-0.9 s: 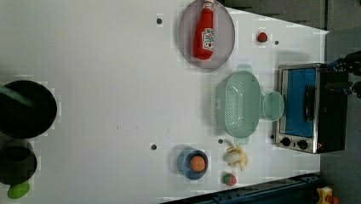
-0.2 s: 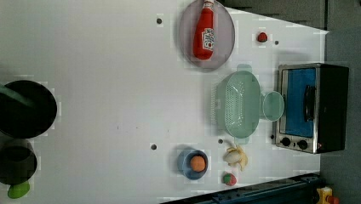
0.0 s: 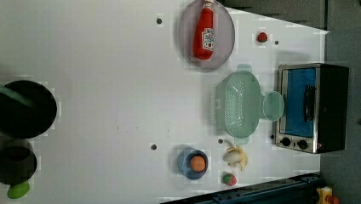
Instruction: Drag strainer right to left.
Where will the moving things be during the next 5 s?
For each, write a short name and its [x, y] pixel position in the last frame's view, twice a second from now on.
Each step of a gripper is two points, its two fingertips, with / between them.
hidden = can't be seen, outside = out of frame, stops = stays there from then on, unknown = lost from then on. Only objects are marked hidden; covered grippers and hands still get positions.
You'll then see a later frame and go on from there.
green oval strainer: [239, 104] [239, 104] [239, 104] [238, 104] [233, 105] [225, 106] [215, 108] [201, 105] [187, 104] [170, 103] [159, 102]
black robot gripper: outside [258, 108]/[267, 130] [249, 101]/[257, 124] [232, 102]/[235, 125] [220, 104]/[221, 127] [210, 103]/[209, 127] [198, 104]/[196, 128] [182, 99]/[179, 124] [166, 99]/[163, 125] [147, 98]/[144, 125] [135, 97]/[133, 125]

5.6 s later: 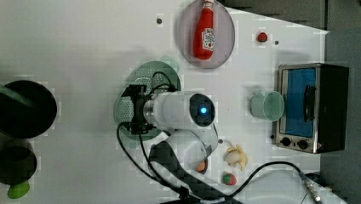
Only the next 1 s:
black robot gripper: [122, 95]/[121, 125] [143, 105]/[146, 136] [232, 76]/[247, 106]

